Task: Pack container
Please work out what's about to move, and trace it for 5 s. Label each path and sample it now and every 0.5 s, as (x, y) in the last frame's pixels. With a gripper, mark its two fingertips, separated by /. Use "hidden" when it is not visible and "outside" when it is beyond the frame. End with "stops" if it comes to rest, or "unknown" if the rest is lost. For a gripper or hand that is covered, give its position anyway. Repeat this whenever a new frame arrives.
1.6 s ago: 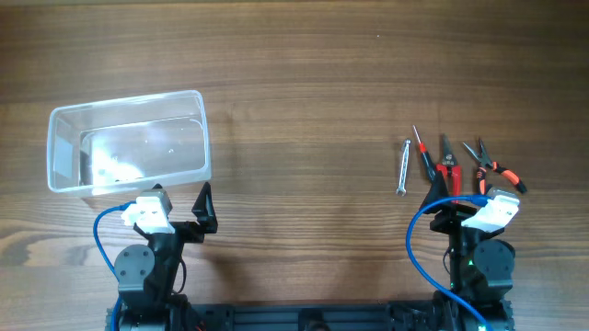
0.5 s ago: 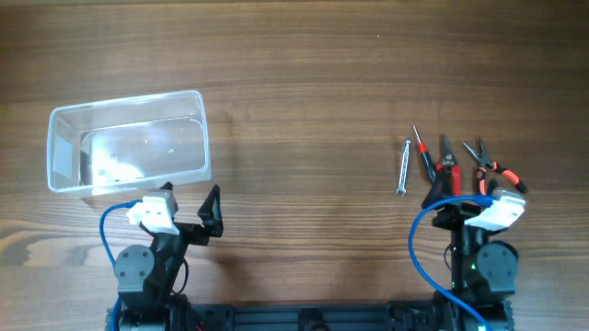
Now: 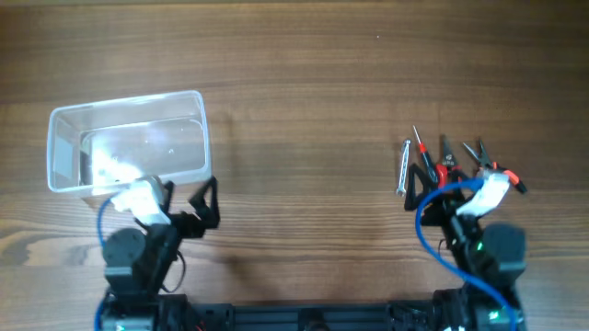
clear plastic container: (130, 143) (130, 143) (130, 143) (130, 143) (130, 143) (130, 143) (130, 143) (136, 140) (177, 126) (257, 127) (302, 152)
robot's left gripper: (169, 181)/(210, 177) (139, 134)/(188, 120) (72, 191)/(104, 151) (74, 217)/(99, 174) (71, 200)/(95, 170) (42, 158)/(77, 136) (18, 146)/(62, 139) (55, 148)/(70, 147) (70, 130)/(71, 130) (193, 126)/(193, 126) (228, 146)/(228, 146)
robot's right gripper: (413, 164)/(452, 168) (406, 103)/(450, 112) (396, 118)/(438, 128) (396, 123)/(437, 134) (395, 124)/(437, 135) (395, 124)/(437, 135) (397, 132)/(440, 144) (398, 137)/(440, 148) (398, 137)/(440, 148) (403, 115)/(445, 131) (409, 112)/(450, 130)

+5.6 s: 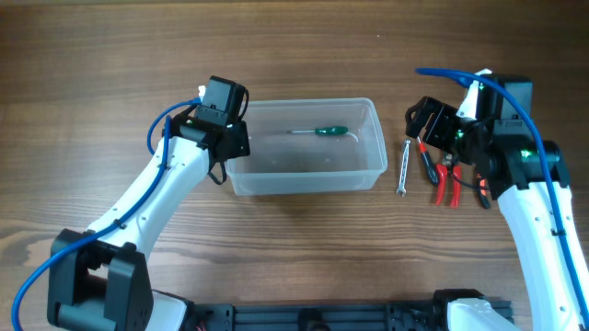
orange and black needle-nose pliers: (491, 172) (491, 172) (491, 172) (491, 172) (487, 173) (499, 113) (382, 106) (284, 137) (277, 144) stops
green-handled screwdriver: (319, 131) (323, 150) (322, 154) (322, 154) (322, 154) (322, 154) (322, 154) hidden (330, 158) stops
robot's left gripper: (227, 140)/(227, 140) (211, 133)/(230, 132) (102, 131)/(152, 107) stops
robot's right gripper: (409, 113)/(450, 131) (417, 115)/(460, 134) (491, 133)/(529, 166) (473, 171)/(503, 187) (470, 184)/(474, 186) (493, 133)/(495, 134) (348, 131)/(350, 128) (282, 153)/(283, 150) (291, 133)/(307, 107) (461, 106)/(505, 120) (435, 154)/(462, 164)

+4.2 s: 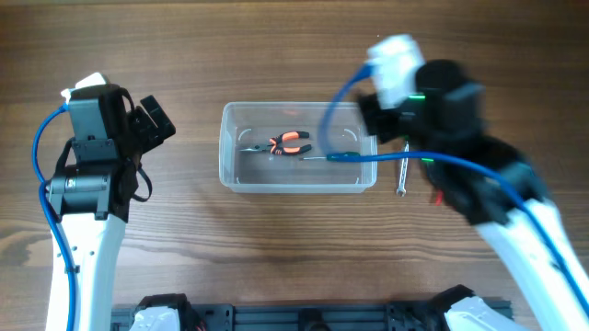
red-handled snips: (448, 172) (448, 172) (448, 172) (448, 172) (447, 172) (438, 155) (387, 99) (302, 147) (316, 144) (329, 140) (329, 140)
green-handled screwdriver: (330, 158) (330, 159) (330, 159) (330, 159) (330, 159) (330, 159) (330, 159) hidden hidden (325, 176) (325, 176)
robot's right gripper: (355, 91)/(394, 71) (449, 129)/(488, 143) (432, 165)/(457, 174) (425, 179)/(450, 188) (430, 194)/(440, 198) (439, 186)/(442, 187) (349, 153)/(351, 150) (319, 163)/(319, 160) (337, 168)/(352, 143) (403, 88)/(450, 85) (431, 158)/(459, 171)

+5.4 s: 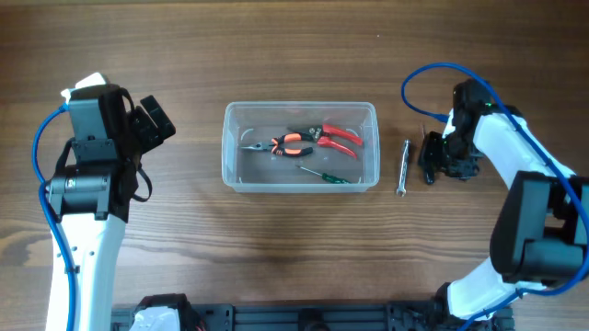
red and black screwdriver: (426, 156) (382, 135) (337, 113) (285, 152) (283, 164) (285, 163) (285, 163) (285, 163) (285, 163) (289, 165) (290, 165)
small silver wrench: (404, 167) (404, 167) (404, 167) (404, 167) (404, 167) (404, 167) (404, 167) (379, 168) (347, 168) (331, 171) (333, 173)
robot's right gripper: (422, 165)/(444, 173) (428, 168)/(430, 169) (405, 98)/(410, 98) (274, 168)/(276, 163) (298, 179)/(304, 153) (423, 73)/(460, 75) (399, 148)/(420, 153) (403, 156)/(404, 157) (335, 129)/(337, 127) (314, 174)/(316, 164) (390, 62)/(448, 38)

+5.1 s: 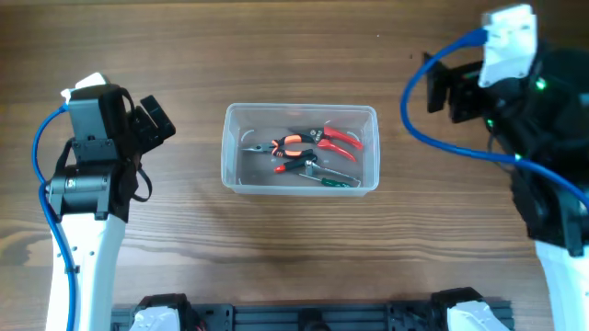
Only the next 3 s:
robot's left gripper: (103, 132)/(152, 108) (103, 132)/(152, 108) (103, 132)/(152, 108) (103, 132)/(152, 108) (103, 132)/(152, 108) (87, 197)/(136, 168) (129, 214)/(169, 191)
robot's right gripper: (425, 55)/(493, 36) (420, 59)/(483, 43) (499, 131)/(586, 126) (421, 178)/(469, 180) stops

